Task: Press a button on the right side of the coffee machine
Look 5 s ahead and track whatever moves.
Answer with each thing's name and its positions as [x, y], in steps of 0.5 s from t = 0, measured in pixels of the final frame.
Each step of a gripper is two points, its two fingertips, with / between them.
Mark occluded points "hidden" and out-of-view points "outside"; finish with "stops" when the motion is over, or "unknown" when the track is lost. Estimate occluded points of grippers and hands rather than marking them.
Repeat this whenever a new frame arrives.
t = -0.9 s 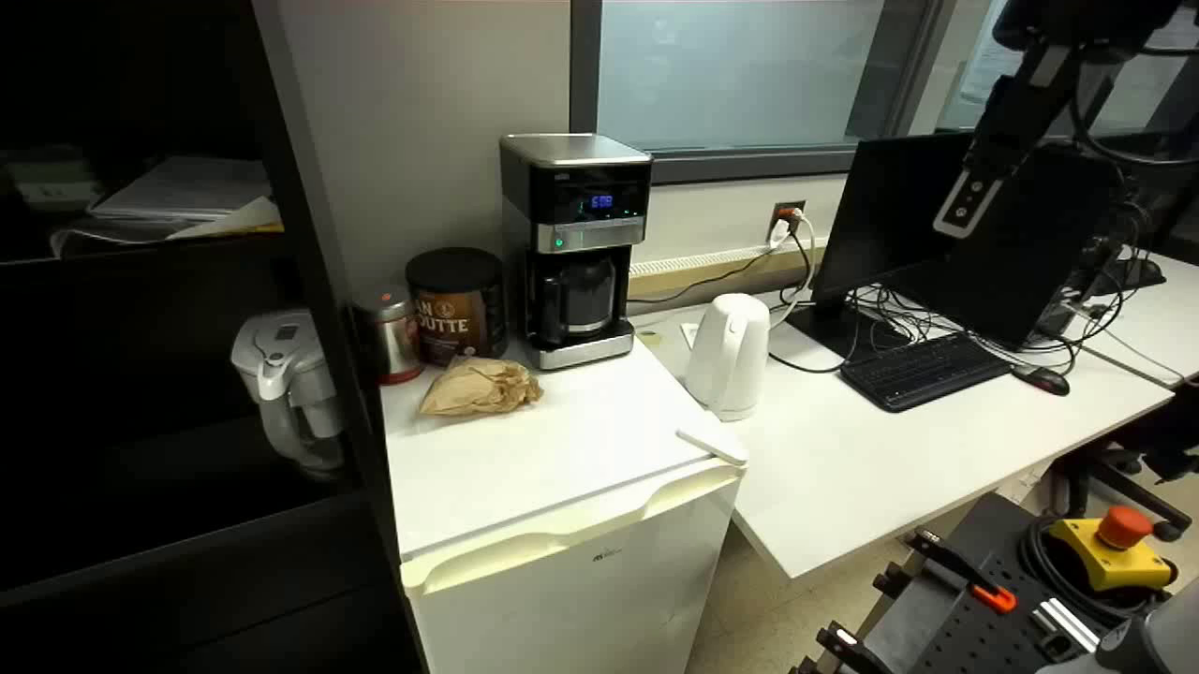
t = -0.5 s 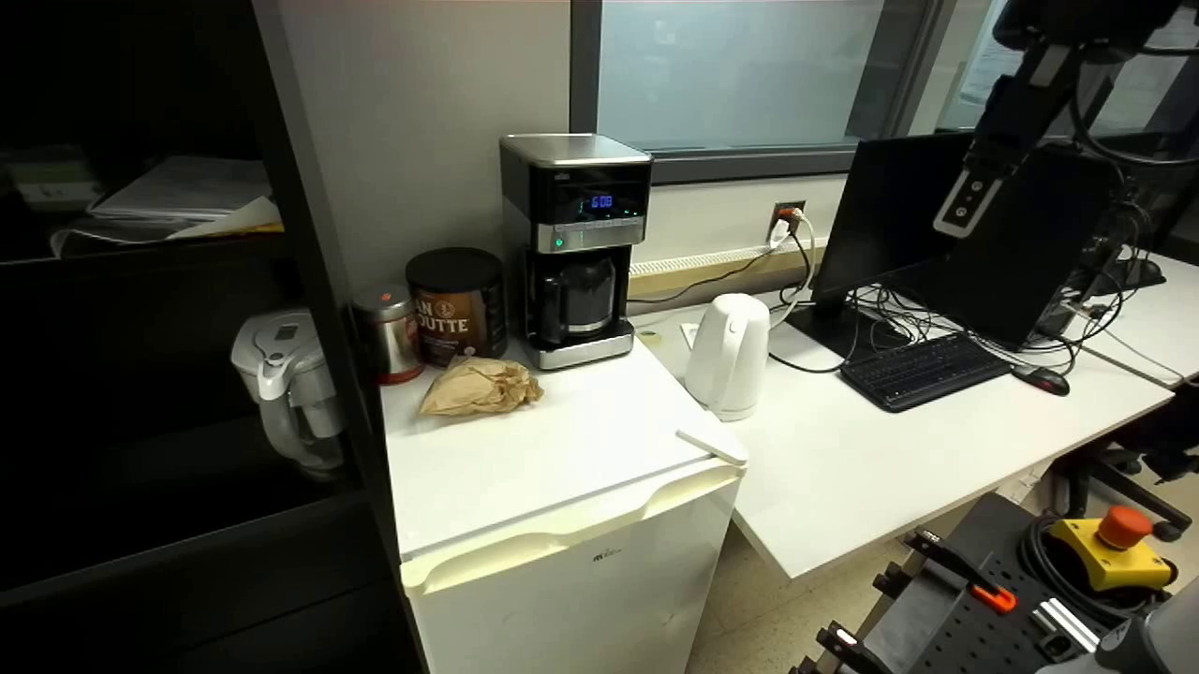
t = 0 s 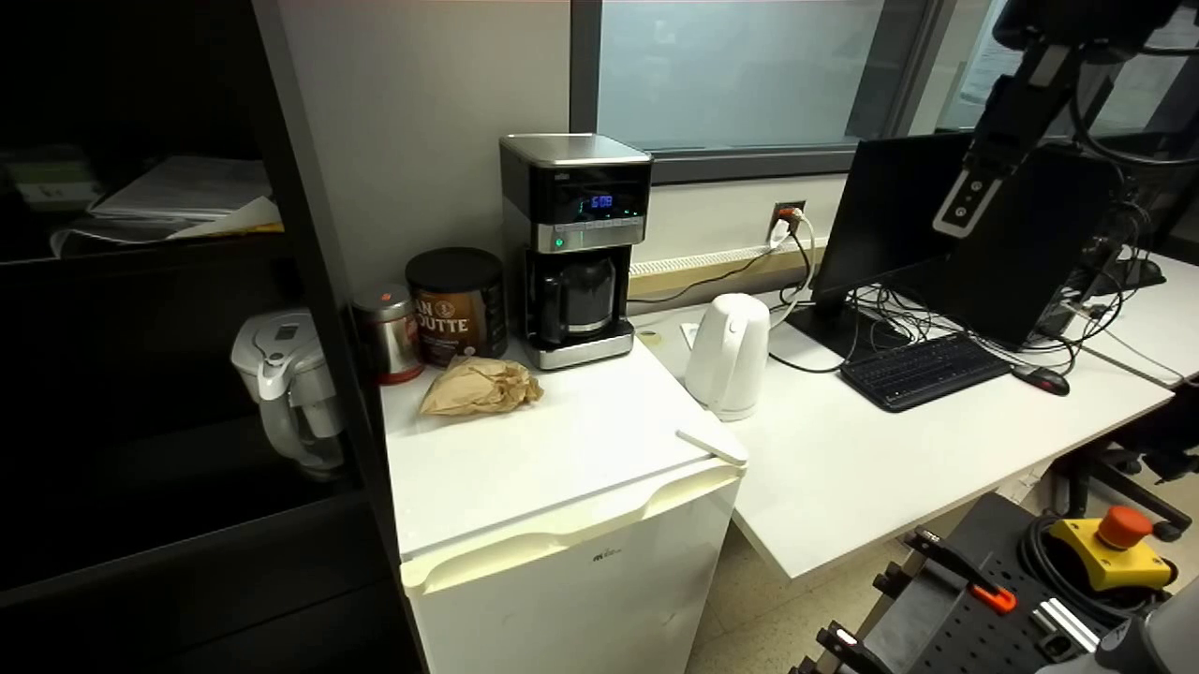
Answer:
gripper: [950, 220]/[943, 232] [905, 240]/[886, 261] [841, 258]/[821, 289] [776, 254]/[769, 268] [739, 243]/[738, 244] [726, 231]/[725, 233] [706, 221]/[705, 223] [684, 223]/[683, 224] [665, 226]/[663, 227] [647, 227]/[645, 228] [632, 226]/[631, 227]

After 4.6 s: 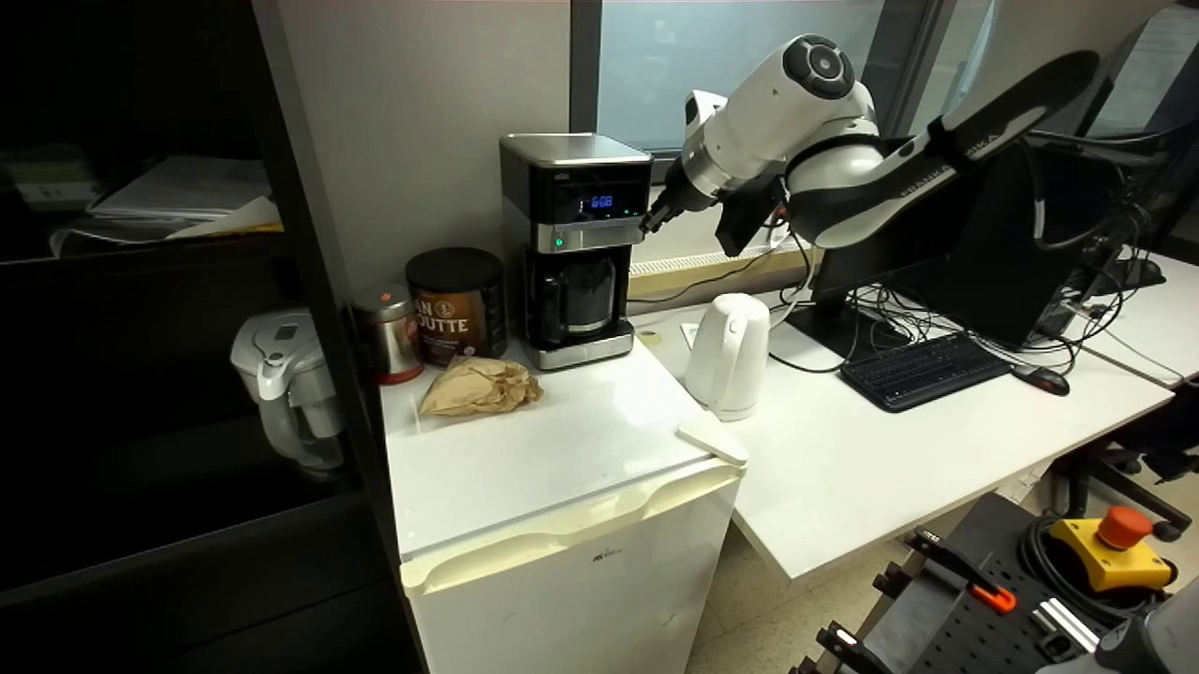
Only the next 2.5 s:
gripper: [643, 227]/[642, 228] [630, 226]/[629, 228] [626, 229]/[625, 230] [618, 242]/[617, 242] [628, 251]/[628, 252] [645, 259]/[644, 260]

